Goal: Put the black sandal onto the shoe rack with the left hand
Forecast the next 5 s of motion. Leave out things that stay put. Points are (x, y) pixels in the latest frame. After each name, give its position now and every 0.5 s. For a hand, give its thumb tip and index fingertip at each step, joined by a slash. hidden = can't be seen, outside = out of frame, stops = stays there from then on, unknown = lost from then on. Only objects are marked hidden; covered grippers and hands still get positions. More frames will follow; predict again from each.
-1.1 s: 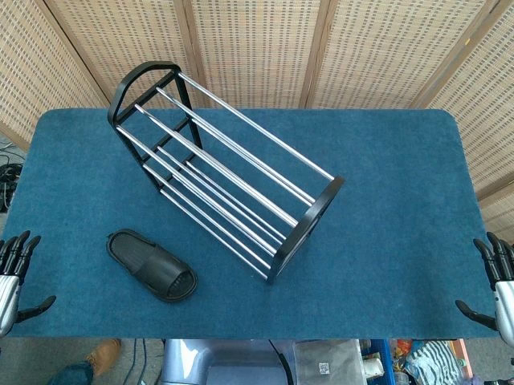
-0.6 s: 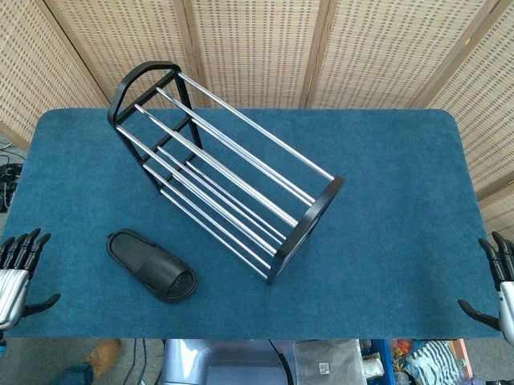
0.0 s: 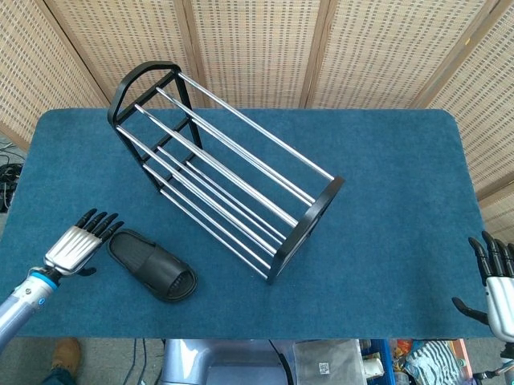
black sandal: (152, 265) (152, 265) (158, 265) (152, 264) (104, 252) (97, 229) (134, 207) (174, 191) (179, 177) (187, 166) (194, 165)
left robot hand: (96, 269)/(123, 223) (118, 270)/(151, 229) (133, 275)/(162, 241) (127, 274)/(153, 240) (81, 268)/(100, 228) (75, 252)/(88, 205) (111, 234)/(120, 184) (151, 219)/(156, 168) (157, 206)/(157, 157) (164, 196)/(162, 147) (170, 193)/(169, 140)
right robot hand: (453, 298)/(469, 238) (454, 296)/(471, 235) (456, 295)/(475, 235) (459, 296)/(479, 236) (457, 299)/(476, 238) (457, 300)/(477, 239) (460, 300)/(481, 238) (463, 299)/(486, 236) (464, 297)/(488, 235) stops

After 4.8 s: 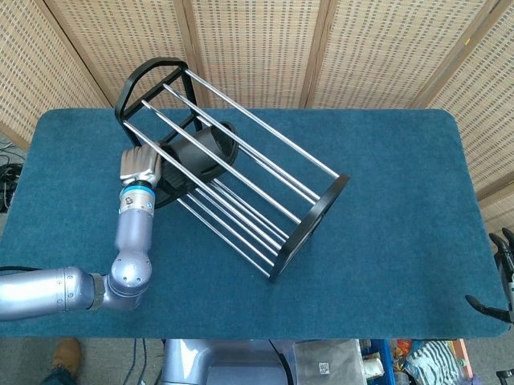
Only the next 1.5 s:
left robot hand: (167, 193)/(165, 144) (175, 192)/(175, 134) (176, 197)/(175, 134) (159, 206)/(154, 143)

